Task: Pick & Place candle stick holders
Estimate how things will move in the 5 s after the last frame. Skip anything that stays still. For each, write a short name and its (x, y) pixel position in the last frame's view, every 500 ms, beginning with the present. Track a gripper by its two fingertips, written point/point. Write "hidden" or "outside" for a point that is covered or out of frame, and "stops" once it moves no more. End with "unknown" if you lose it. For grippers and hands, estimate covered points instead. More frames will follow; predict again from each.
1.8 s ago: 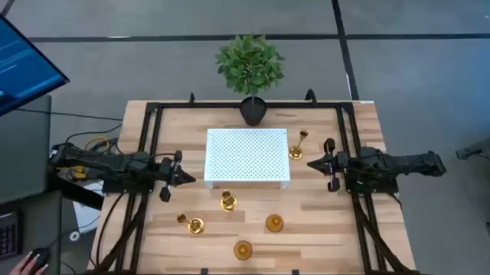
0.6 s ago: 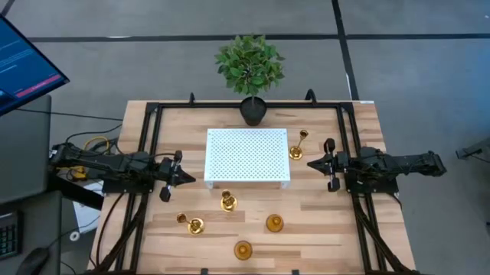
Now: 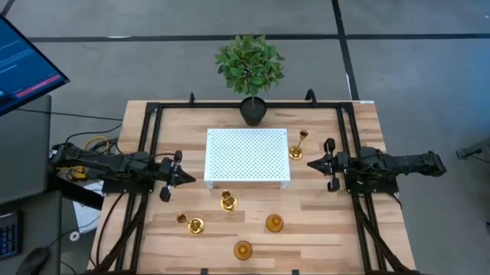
robot's left gripper: (196, 180)/(196, 180) (196, 180)/(196, 180) (196, 180)/(196, 180) (196, 179)/(196, 180) (196, 179)/(196, 180) (196, 179)/(196, 180) (196, 179)/(196, 179) (196, 179)/(196, 179) (196, 179)/(196, 179) (196, 179)/(196, 179) (189, 194)/(189, 194)

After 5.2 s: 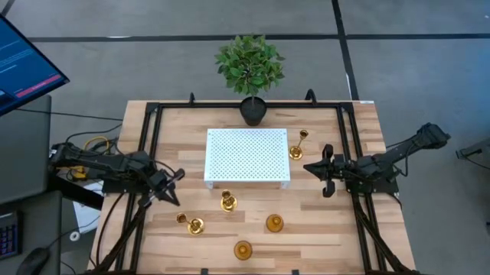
tall gold candlestick holder: (191, 224) (191, 224) (191, 224) (191, 224) (191, 224) (191, 223) (195, 216) (196, 210) (203, 203) (211, 168) (216, 131)
robot's left gripper: (180, 205)/(180, 206) (187, 207)/(185, 209) (189, 213)/(183, 218) (192, 217)/(186, 222) (194, 224)/(188, 229) (196, 227)/(193, 230) (204, 217)/(204, 217) (198, 212)/(197, 213) (209, 207)/(209, 208) (221, 159)/(221, 159) (221, 125)/(221, 126)

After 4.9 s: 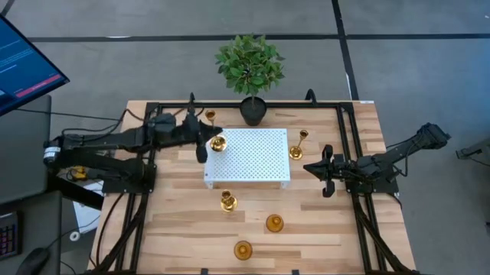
tall gold candlestick holder: (215, 132) (222, 127) stops
robot's left gripper: (221, 128)/(221, 128) (227, 121)/(227, 121) (229, 123)/(230, 124) (225, 118)/(227, 123) (213, 125)/(214, 133) (207, 162)/(206, 164) (207, 185)/(207, 186) (207, 193)/(207, 194) (211, 196)/(211, 196) stops
robot's right gripper: (303, 167)/(303, 167) (303, 167)/(303, 167) (303, 167)/(303, 167) (303, 167)/(303, 167) (303, 167)/(303, 167) (303, 167)/(303, 167) (303, 164)/(303, 164) (304, 160)/(304, 160) (304, 158)/(307, 153) (300, 154)/(304, 150) (296, 151)/(300, 147)

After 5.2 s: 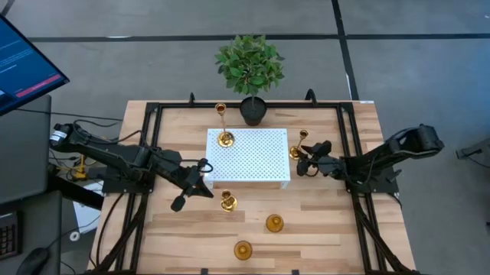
medium gold candlestick holder: (299, 146) (299, 146) (303, 145) (308, 145) (311, 140) (299, 147) (281, 162) (273, 167) (270, 168) stops
robot's left gripper: (212, 196)/(212, 196) (212, 196)/(212, 196) (212, 196)/(212, 196) (212, 196)/(212, 196) (212, 196)/(212, 196) (214, 192)/(213, 193) (229, 178)/(229, 180) (246, 165)/(245, 174) (258, 165)/(257, 174) (269, 161)/(268, 169) (270, 163)/(269, 171)
robot's right gripper: (296, 149)/(300, 146) (290, 147)/(294, 145) (292, 146)/(293, 145) (299, 145)/(299, 145) (305, 139)/(305, 139) (290, 147)/(290, 147) (270, 165)/(270, 165) (262, 173)/(262, 173) stops

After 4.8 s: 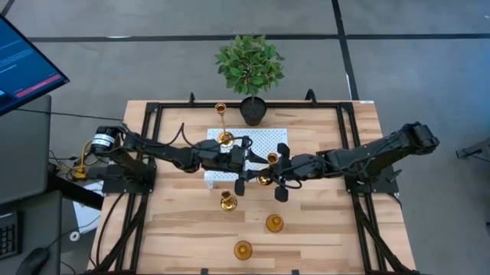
medium gold candlestick holder: (268, 170) (267, 169) (267, 168) (267, 168) (263, 168) (258, 169) (253, 170) (233, 158) (216, 149) stops
robot's left gripper: (270, 163)/(269, 171) (270, 163)/(270, 171) (270, 166)/(270, 167) (270, 165)/(270, 168) (270, 166)/(270, 167) (269, 170)/(269, 170) (255, 167)/(255, 167) (219, 145)/(219, 145) stops
robot's right gripper: (259, 173)/(259, 173) (258, 173)/(258, 173) (257, 171)/(257, 171) (256, 170)/(256, 170) (256, 170)/(256, 170) (258, 173)/(259, 169) (277, 171)/(277, 167) (287, 163)/(287, 163) stops

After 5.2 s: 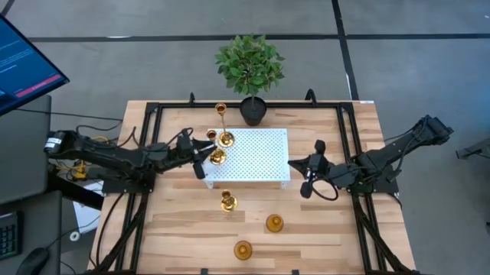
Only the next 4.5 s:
robot's left gripper: (215, 142)/(217, 146) (209, 142)/(210, 147) (206, 176)/(206, 179) (209, 208)/(209, 208) (210, 216)/(210, 216) (219, 228)/(219, 228) (216, 228)/(216, 228) (218, 217)/(218, 217) (228, 207)/(229, 209) (226, 207)/(229, 212)
robot's right gripper: (288, 163)/(288, 163) (288, 165)/(288, 165) (288, 165)/(288, 165) (288, 165)/(288, 165) (288, 165)/(288, 165) (288, 165)/(288, 165) (287, 172)/(287, 172) (279, 185)/(279, 185) stops

